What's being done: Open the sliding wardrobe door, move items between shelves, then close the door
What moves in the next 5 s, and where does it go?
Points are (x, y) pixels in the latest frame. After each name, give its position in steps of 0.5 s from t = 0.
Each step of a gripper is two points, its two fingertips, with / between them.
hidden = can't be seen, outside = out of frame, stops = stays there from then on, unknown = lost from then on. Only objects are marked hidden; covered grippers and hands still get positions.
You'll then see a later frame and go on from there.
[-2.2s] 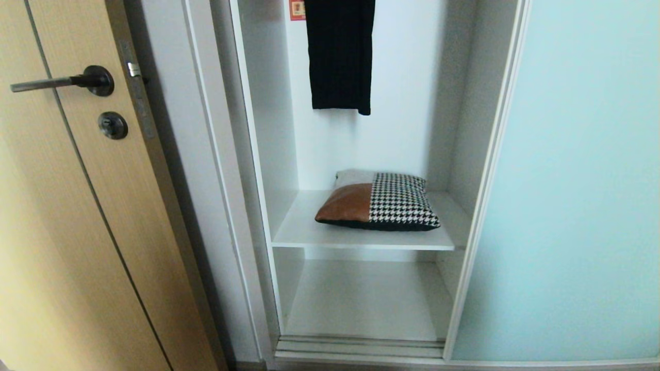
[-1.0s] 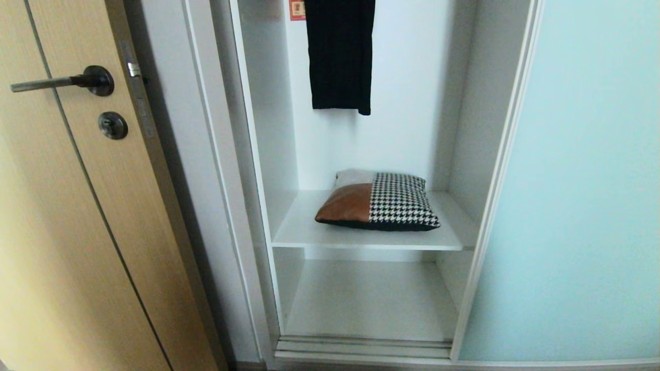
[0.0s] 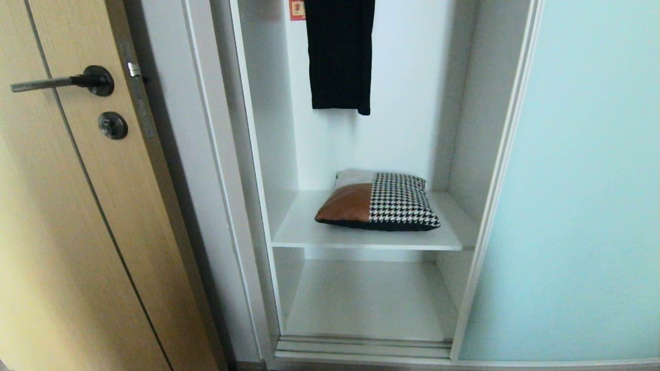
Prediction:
light blue sliding wardrobe door: (582, 185) (582, 185) (582, 185) (582, 185) (582, 185) (582, 185) (582, 185) (582, 185) (582, 185) (588, 185) (597, 185)
robot's right gripper: outside outside outside (518, 114)/(519, 114) (484, 122)/(484, 122) (489, 138)/(490, 139) (489, 138)/(489, 138) (495, 140)/(495, 141) (499, 144)/(500, 144) (508, 149)/(508, 149) (504, 151)/(504, 151)

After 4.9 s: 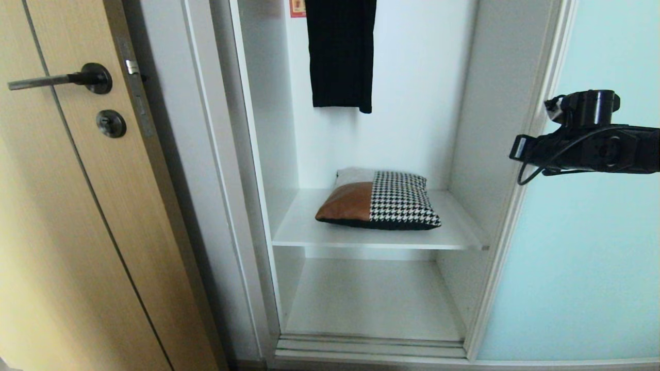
light blue sliding wardrobe door: (594, 185) (605, 185) (609, 185) stops
robot's right gripper: (507, 150)/(507, 150) (508, 149)/(509, 149) (557, 189)/(558, 189) (641, 308)/(642, 308) outside outside stops

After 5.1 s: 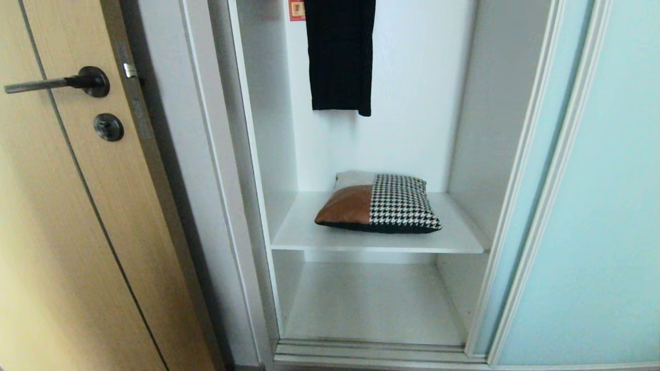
light blue sliding wardrobe door: (612, 188) (628, 210) stops
robot's right gripper: outside outside outside outside outside outside outside outside (553, 205)/(554, 205) (482, 230)/(483, 230) (454, 231)/(466, 234)

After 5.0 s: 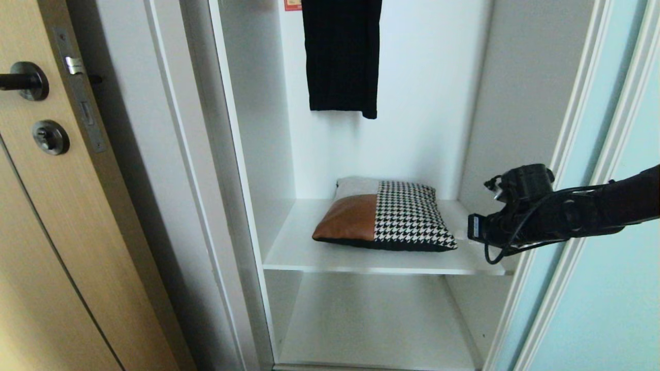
brown and houndstooth patchwork pillow: (384, 215) (384, 215) (384, 215) (384, 215) (384, 215) (384, 215) (384, 215) (383, 215) (389, 217) (404, 221) (399, 223)
robot's right gripper: (454, 231)/(466, 234) (433, 229)/(457, 237) (429, 221)/(456, 231) (426, 228)/(453, 240) (421, 220)/(446, 234) (421, 224)/(446, 238) (423, 228)/(444, 240) (431, 229)/(433, 230) (441, 231)/(442, 232) (465, 234)/(467, 234) (454, 243)/(456, 244)

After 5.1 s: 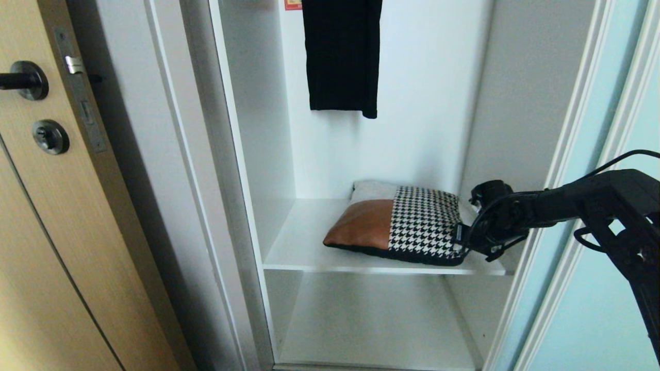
robot's left gripper: outside outside outside (82, 238)/(83, 238) (246, 200)/(246, 201) (304, 217)/(305, 217) (307, 231)/(324, 229) (314, 246)/(337, 249) (320, 236)/(346, 241) (332, 238)/(359, 245) (329, 237)/(355, 244)

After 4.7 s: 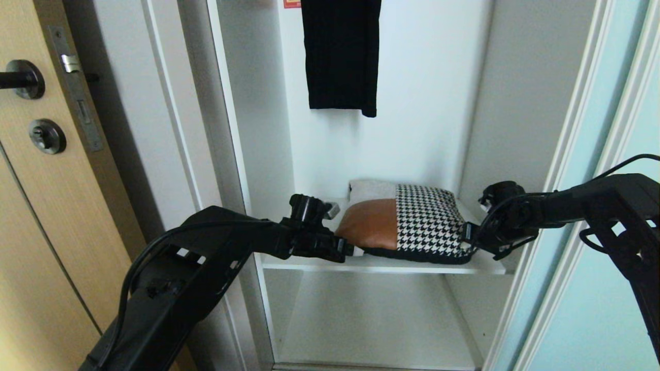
brown and houndstooth patchwork pillow: (402, 223) (406, 223) (410, 224) (413, 227) (414, 228) (415, 229) (416, 229) (417, 231) (418, 233) (419, 236) (420, 240)
robot's left gripper: (332, 241)/(358, 248) (326, 236)/(353, 243) (325, 236)/(352, 241) (330, 240)/(356, 246) (336, 240)/(362, 248) (339, 243)/(364, 251) (344, 247)/(357, 251) (350, 246)/(351, 246) (346, 245)/(347, 245) (347, 225)/(348, 225) (351, 221)/(352, 221)
robot's right gripper: (460, 242)/(462, 243) (465, 244)/(467, 245) (472, 240)/(474, 241) (475, 249)/(476, 250) (474, 251)/(476, 252) (475, 248)/(477, 249) (475, 248)/(477, 249) (475, 247)/(477, 248) (474, 245)/(476, 245) (478, 241)/(480, 242) (479, 243)/(481, 244)

